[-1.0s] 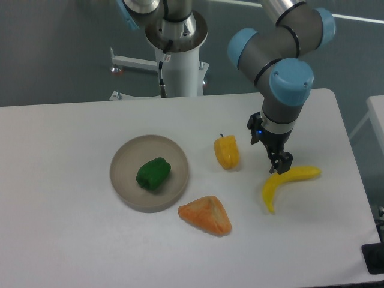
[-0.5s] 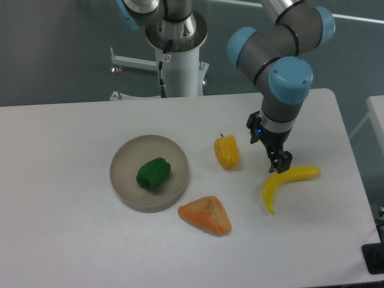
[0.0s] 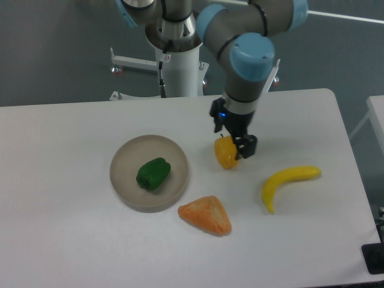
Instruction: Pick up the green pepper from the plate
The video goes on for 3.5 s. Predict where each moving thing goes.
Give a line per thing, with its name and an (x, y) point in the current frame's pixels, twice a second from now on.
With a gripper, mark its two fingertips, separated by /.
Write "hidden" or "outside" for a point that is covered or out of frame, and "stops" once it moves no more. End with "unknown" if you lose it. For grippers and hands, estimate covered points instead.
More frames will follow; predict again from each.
green bell pepper: (154, 174) (154, 174) (154, 174) (153, 173) (152, 172) (173, 166) (226, 160) (257, 157)
gripper: (240, 156)/(220, 131) (193, 164)/(169, 143) (177, 176)/(150, 160) (169, 179)/(144, 162) (158, 176)/(153, 172) (171, 165)/(171, 165) (232, 156)/(232, 156) (268, 157)/(268, 157)

